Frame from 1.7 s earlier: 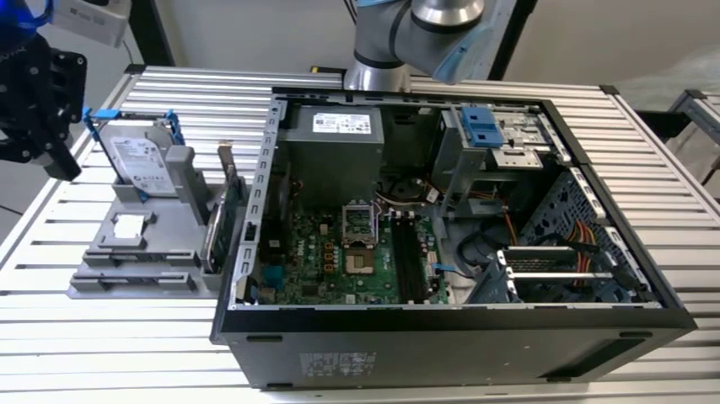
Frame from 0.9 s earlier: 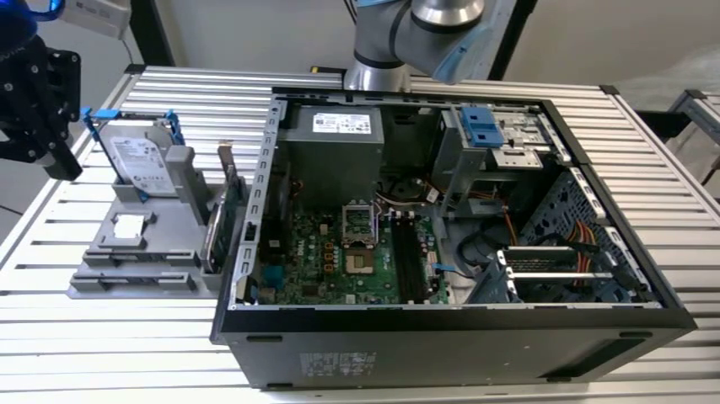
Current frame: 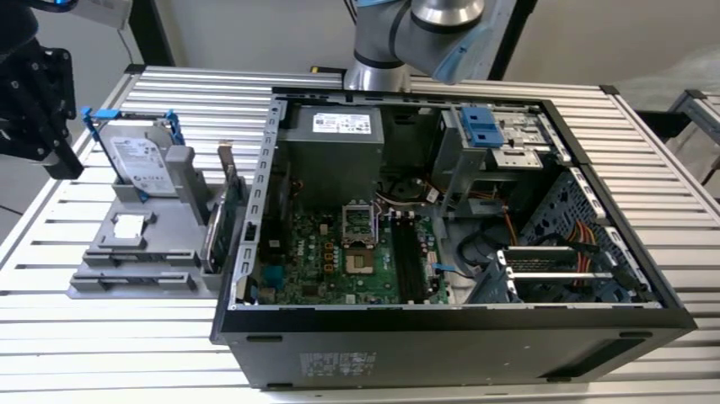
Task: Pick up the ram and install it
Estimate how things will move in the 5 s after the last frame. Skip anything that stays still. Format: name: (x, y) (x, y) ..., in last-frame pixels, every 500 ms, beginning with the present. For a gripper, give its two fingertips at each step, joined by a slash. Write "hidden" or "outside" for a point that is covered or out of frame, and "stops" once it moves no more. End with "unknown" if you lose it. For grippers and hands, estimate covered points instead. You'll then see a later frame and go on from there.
gripper: (70, 172)/(70, 172) (71, 172)/(71, 172) (71, 172)/(71, 172) (71, 172)/(71, 172) (71, 172)/(71, 172) (80, 131)/(44, 197) stops

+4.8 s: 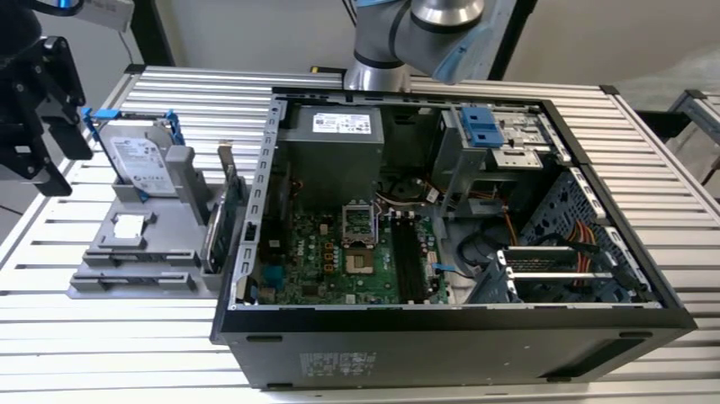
gripper: (84, 133)/(45, 199) (87, 136)/(48, 201) (87, 137)/(49, 202) (88, 138)/(50, 203) (89, 140)/(52, 205) (92, 144)/(55, 209) (94, 147)/(58, 212) (96, 150)/(60, 215) (97, 153)/(63, 217) (99, 155)/(65, 220) (100, 158)/(67, 222)

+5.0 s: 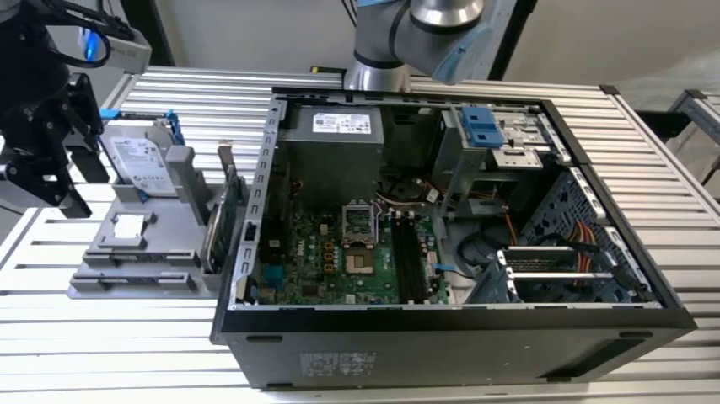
gripper: (100, 158)/(67, 222) (101, 160)/(68, 224) (103, 162)/(69, 226) (104, 164)/(72, 227) (106, 166)/(74, 229) (108, 168)/(76, 231) (109, 171)/(78, 233) (111, 173)/(80, 235) stops

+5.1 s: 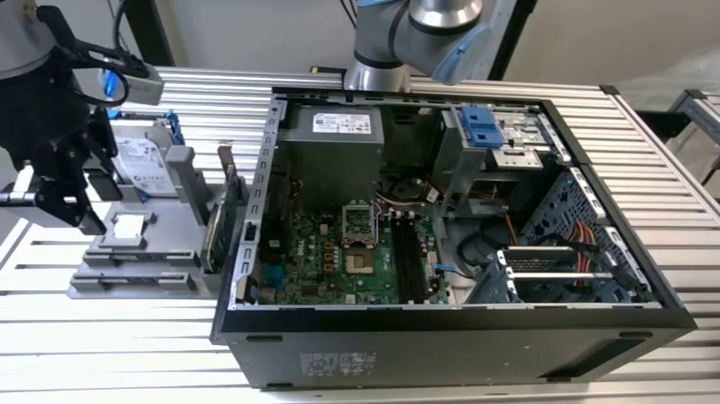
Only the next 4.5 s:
gripper: (114, 178)/(84, 240) (116, 180)/(87, 242) (118, 182)/(88, 243) (120, 184)/(90, 244) (122, 185)/(93, 245) (122, 187)/(93, 247) (123, 189)/(94, 249) (125, 192)/(96, 251) stops

